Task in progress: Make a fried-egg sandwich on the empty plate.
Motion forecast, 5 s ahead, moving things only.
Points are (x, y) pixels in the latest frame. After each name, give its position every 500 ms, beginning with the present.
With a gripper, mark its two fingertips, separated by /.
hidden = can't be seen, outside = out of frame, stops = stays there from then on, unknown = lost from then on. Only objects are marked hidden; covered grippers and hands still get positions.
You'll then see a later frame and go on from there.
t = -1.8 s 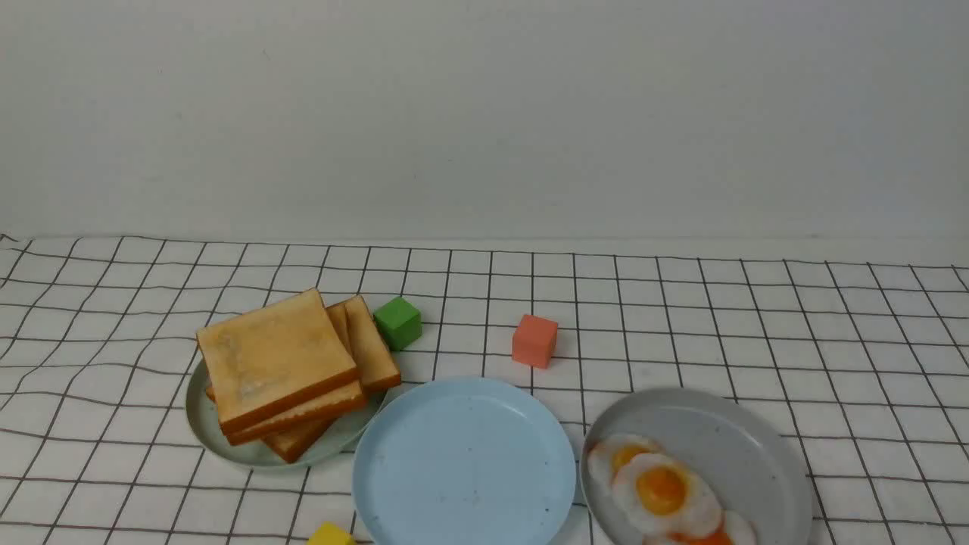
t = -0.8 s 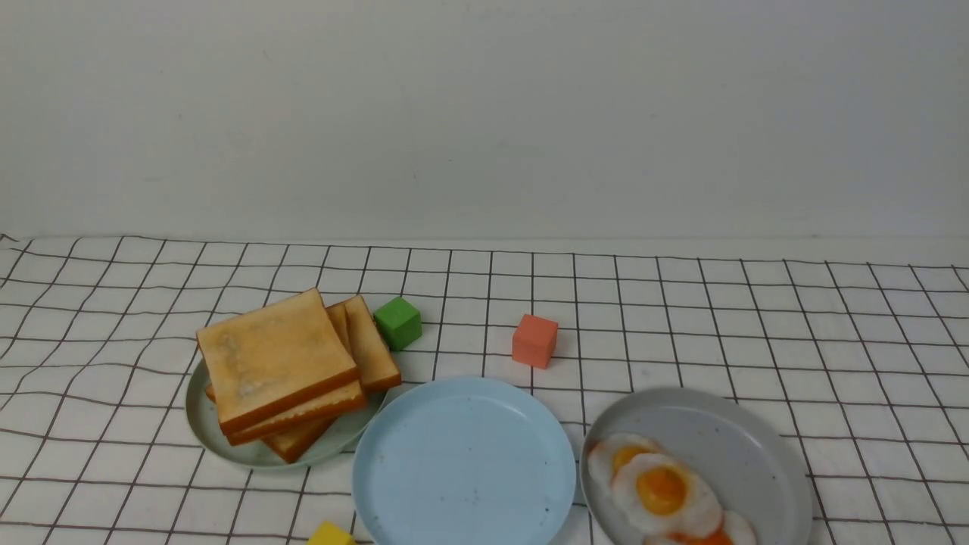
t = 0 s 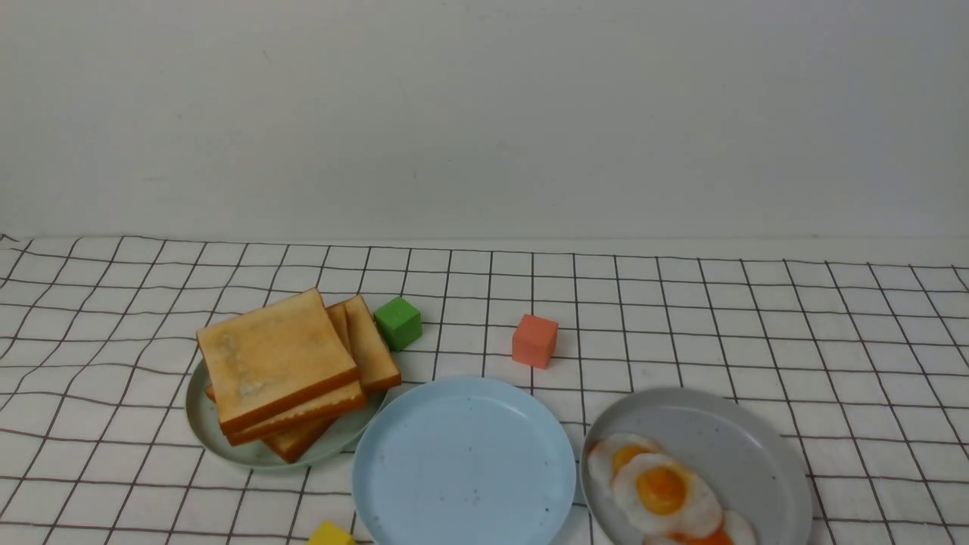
toast slice: (277, 360) (277, 360) (277, 360) (277, 360) (277, 360) (277, 360) (277, 360) (278, 361) (281, 362) (305, 345) (465, 434)
robot's left gripper: outside outside outside outside (75, 406)/(108, 378) (164, 367)/(191, 344) (189, 376)/(232, 350) (218, 377)/(242, 359) (227, 376)/(240, 366) (223, 336)/(234, 329) (411, 412)/(423, 409)
robot's right gripper: outside outside outside outside (837, 410)/(873, 408) (745, 416)/(773, 405) (744, 416)/(773, 405) (744, 430)/(772, 419) (749, 445)/(776, 433) (750, 447)/(777, 435) (753, 427)/(781, 414)

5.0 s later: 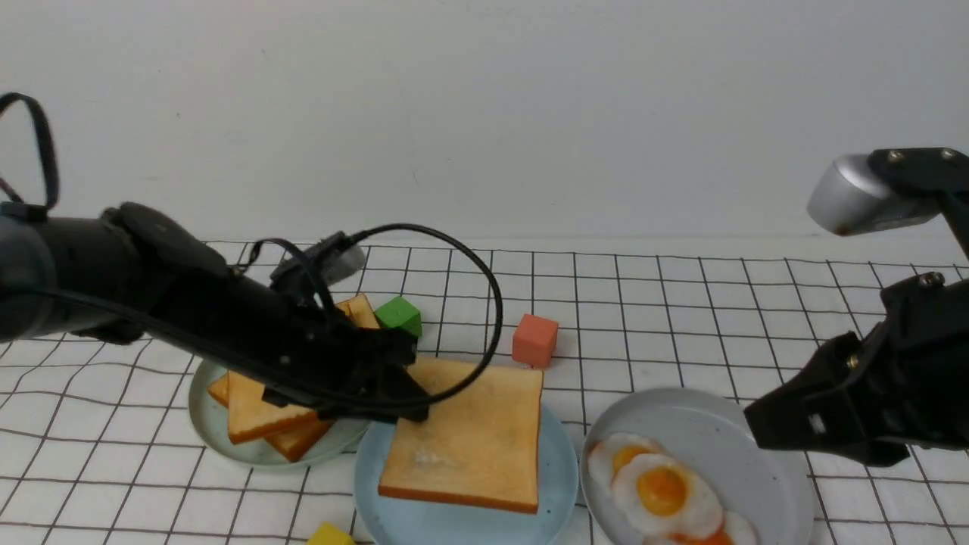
toast slice: (465, 434) (466, 474) stops
fried egg: (665, 495) (665, 495) (665, 495) (665, 495) (666, 496) (663, 495) (645, 428) (480, 421) (471, 457) stops
robot's left gripper: (411, 412)/(423, 409) (405, 437)/(441, 431) (353, 333)/(400, 337) outside outside outside outside (178, 511)/(178, 512) (178, 459)/(180, 460) (284, 329)/(287, 329) (173, 375)/(193, 361)
robot's right gripper: (753, 427)/(781, 414) (766, 392)/(794, 377) (744, 421)/(772, 409) (706, 445)/(729, 435) (676, 458)/(695, 447) (672, 478)/(682, 473) (675, 432)/(676, 431) (507, 389)/(508, 388) (479, 389)/(512, 367) (684, 279)/(738, 235) (762, 381)/(815, 330)

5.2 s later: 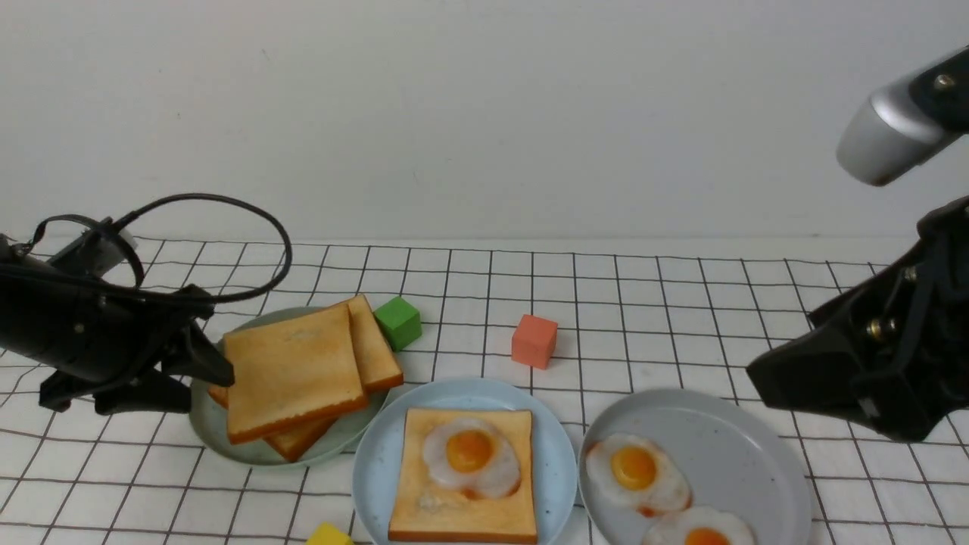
toast slice: (294, 372) (301, 360) (311, 354) (451, 379) (466, 435) (471, 454) stops
robot's left gripper: (192, 397)/(230, 374) (252, 396)/(267, 384) (242, 360)/(243, 359) (394, 403)/(394, 403) (411, 468)/(416, 466) (359, 449)/(406, 438) (305, 440)/(305, 440) outside (72, 516)/(72, 516) outside outside
robot's right gripper: (762, 381)/(815, 330) (762, 383)/(816, 332) (757, 385)/(810, 335) (757, 386)/(810, 335) (757, 386)/(810, 335) (807, 329)/(809, 328) (950, 459)/(950, 459) outside stops

